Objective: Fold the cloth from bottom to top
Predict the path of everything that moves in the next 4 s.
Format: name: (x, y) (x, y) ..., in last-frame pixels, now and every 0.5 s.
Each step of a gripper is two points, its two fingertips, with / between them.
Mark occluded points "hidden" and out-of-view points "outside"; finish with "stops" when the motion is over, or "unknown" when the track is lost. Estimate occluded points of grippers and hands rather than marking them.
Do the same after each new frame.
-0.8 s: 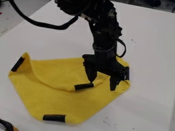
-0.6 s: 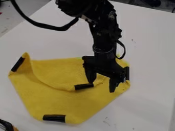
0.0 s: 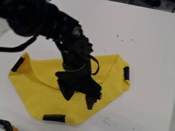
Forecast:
yellow cloth with black tape: (67, 86) (67, 86) (67, 86) (67, 86) (67, 85) (68, 83) (71, 76) (73, 74) (74, 72)
black robot gripper: (68, 101)/(90, 109) (47, 109)/(69, 118) (44, 115)/(62, 125) (45, 119)/(63, 128) (49, 118)/(60, 124) (52, 111)/(57, 114) (61, 80)/(65, 83) (73, 70)/(78, 71) (73, 53)/(86, 61)

